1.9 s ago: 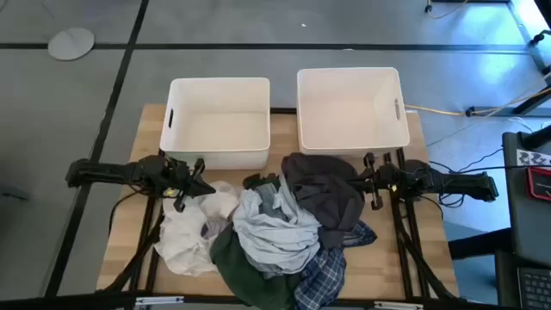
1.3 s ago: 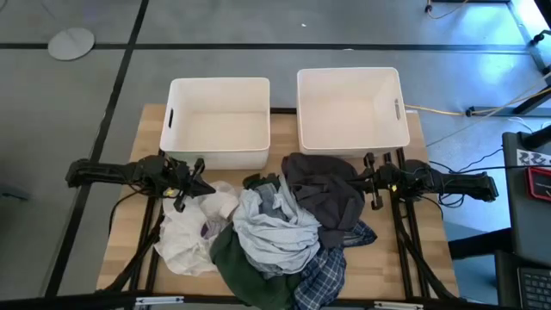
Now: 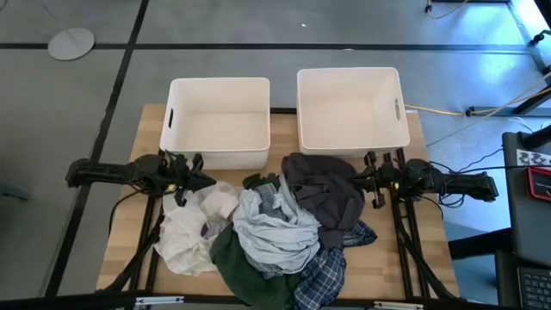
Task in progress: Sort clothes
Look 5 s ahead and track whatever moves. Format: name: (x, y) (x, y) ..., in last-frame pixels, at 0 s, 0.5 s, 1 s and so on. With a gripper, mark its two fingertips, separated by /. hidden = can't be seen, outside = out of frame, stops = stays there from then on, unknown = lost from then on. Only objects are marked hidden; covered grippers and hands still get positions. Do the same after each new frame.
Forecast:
robot's right gripper: (348, 180)/(348, 179) (359, 166)/(359, 165) (336, 159)/(336, 157) (329, 175)/(329, 173) (313, 194)/(313, 192) (317, 193)/(320, 172) (322, 203)/(326, 181) (319, 215)/(321, 195) (317, 208)/(318, 197) (318, 203)/(319, 201) (325, 192)/(326, 190)

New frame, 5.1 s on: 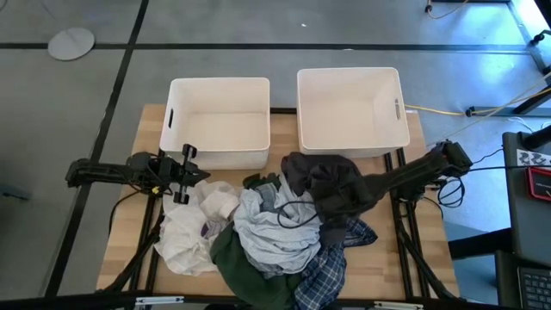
dark grey garment: (325, 191) (323, 187) (322, 187) (322, 187) (321, 186) (321, 186) (321, 186) (321, 186) (321, 186) (320, 185) (318, 181)
robot's left gripper: (211, 176)/(211, 176) (211, 176)/(211, 176) (208, 175)/(208, 175) (202, 163)/(200, 172) (241, 171)/(237, 186) (279, 187)/(276, 201) (298, 183)/(297, 196) (300, 187)/(299, 196) (296, 192)/(296, 192) (280, 197)/(280, 197) (279, 200)/(279, 200)
robot's right gripper: (325, 189)/(325, 188) (320, 176)/(320, 174) (317, 179)/(317, 177) (314, 178)/(314, 176) (313, 178)/(314, 176) (312, 178)/(313, 176) (311, 179)/(311, 177) (310, 179)/(311, 177) (309, 179)/(310, 177) (308, 177)/(309, 175) (313, 166)/(313, 163)

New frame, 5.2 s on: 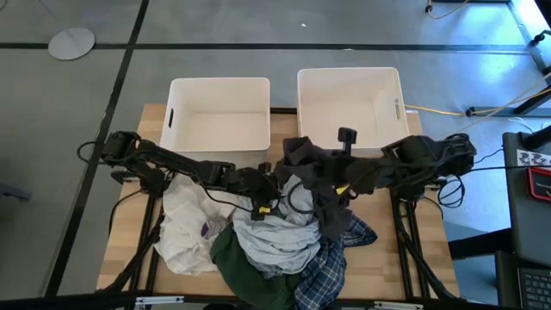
dark grey garment: (318, 178) (316, 171) (314, 164) (314, 165) (314, 166) stops
robot's left gripper: (279, 200)/(279, 201) (270, 203)/(270, 203) (268, 186)/(268, 186) (265, 175)/(265, 177) (277, 171)/(274, 186) (289, 179)/(284, 195) (296, 170)/(294, 187) (302, 165)/(302, 179) (290, 182)/(289, 184) (277, 164)/(276, 178) (292, 170)/(288, 184)
robot's right gripper: (315, 162)/(316, 159) (323, 131)/(324, 129) (317, 140)/(318, 137) (311, 144)/(312, 142) (310, 145)/(311, 143) (308, 147)/(309, 144) (308, 147)/(309, 144) (305, 149)/(306, 146) stops

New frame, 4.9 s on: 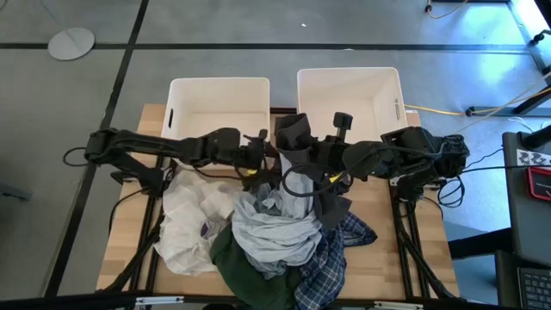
dark grey garment: (312, 170) (312, 170) (312, 170) (308, 171) (305, 175) (313, 185) (313, 186) (313, 186) (314, 182) (314, 175) (315, 173)
robot's left gripper: (290, 162)/(288, 176) (289, 186)/(280, 199) (298, 176)/(293, 191) (299, 183)/(299, 184) (295, 193)/(295, 193) (294, 194)/(294, 194) (294, 194)/(294, 194) (294, 194)/(294, 194) (286, 198)/(286, 198) (254, 205)/(254, 206) (252, 202)/(250, 209)
robot's right gripper: (304, 149)/(305, 147) (304, 149)/(305, 147) (304, 150)/(305, 147) (302, 154)/(303, 151) (298, 152)/(301, 140) (312, 179)/(314, 165) (306, 188)/(306, 171) (303, 186)/(302, 180) (313, 161)/(313, 161) (328, 136)/(328, 136) (329, 134)/(329, 134)

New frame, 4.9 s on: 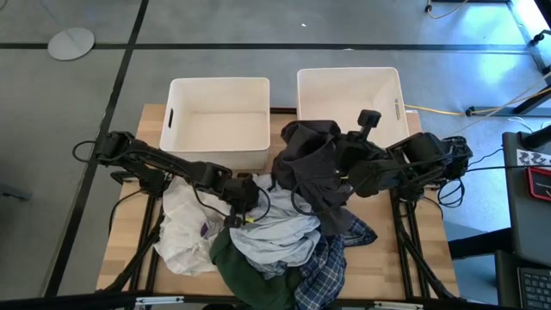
dark grey garment: (315, 173) (315, 174) (314, 174) (314, 175) (313, 175) (313, 174) (311, 182) (318, 188) stops
robot's left gripper: (251, 205)/(250, 210) (254, 186)/(251, 198) (284, 177)/(283, 190) (308, 181)/(308, 192) (314, 178)/(314, 184) (310, 175)/(310, 175) (300, 176)/(300, 176) (300, 173)/(300, 173) (299, 176)/(299, 176) (295, 181)/(295, 181) (295, 186)/(295, 186)
robot's right gripper: (329, 134)/(329, 134) (329, 134)/(329, 134) (327, 134)/(327, 134) (326, 136)/(326, 136) (324, 137)/(324, 136) (317, 149)/(317, 149) (311, 175)/(313, 167) (329, 213)/(332, 197) (330, 217)/(333, 202) (324, 227)/(325, 213) (322, 229)/(323, 215)

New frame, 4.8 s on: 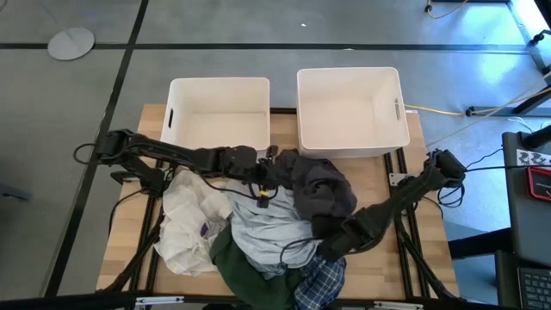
dark grey garment: (320, 189) (318, 184) (317, 180) (314, 169) (311, 140) (331, 97) (360, 84) (344, 94) (339, 105) (338, 113) (343, 115)
robot's left gripper: (294, 183)/(294, 183) (295, 187)/(295, 187) (280, 195)/(280, 195) (252, 190)/(252, 190) (242, 194)/(242, 194) (238, 196)/(238, 196) (241, 188)/(241, 188) stops
robot's right gripper: (317, 233)/(319, 218) (324, 212)/(327, 202) (324, 198)/(324, 198) (320, 179)/(320, 179) (329, 123)/(330, 122) (368, 63)/(369, 63) (401, 33)/(401, 32) (365, 58)/(365, 58) (357, 82)/(358, 82) (359, 92)/(362, 89) (344, 93)/(355, 84)

